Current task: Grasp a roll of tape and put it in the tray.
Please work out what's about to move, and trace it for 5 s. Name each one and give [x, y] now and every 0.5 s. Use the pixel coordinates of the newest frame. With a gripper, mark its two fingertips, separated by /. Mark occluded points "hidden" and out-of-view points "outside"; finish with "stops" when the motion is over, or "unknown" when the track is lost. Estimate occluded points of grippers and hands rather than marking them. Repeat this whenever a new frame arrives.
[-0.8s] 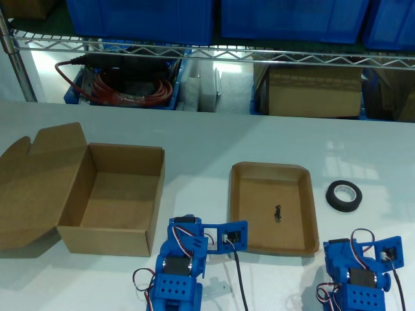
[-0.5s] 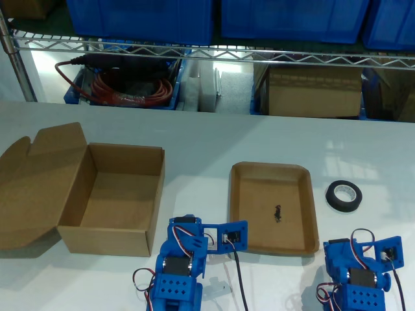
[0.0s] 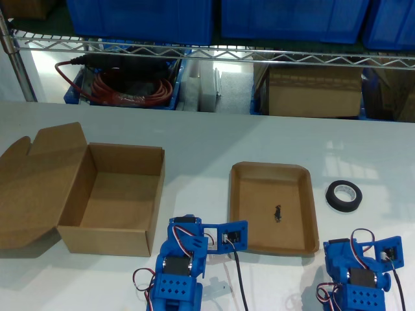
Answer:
black tape roll: [344, 196] [344, 196] [344, 196] [344, 196] [343, 181] [288, 199] [275, 215] stops
right gripper: [341, 243]/[346, 243] [346, 207]/[350, 204] [347, 203]/[356, 196] [348, 200]/[362, 187] [346, 186]/[357, 179] [291, 205]/[300, 196] [277, 214]/[291, 199] [315, 207]/[321, 197] [341, 235]/[345, 233] [345, 243]/[350, 242] [346, 243]/[350, 242]

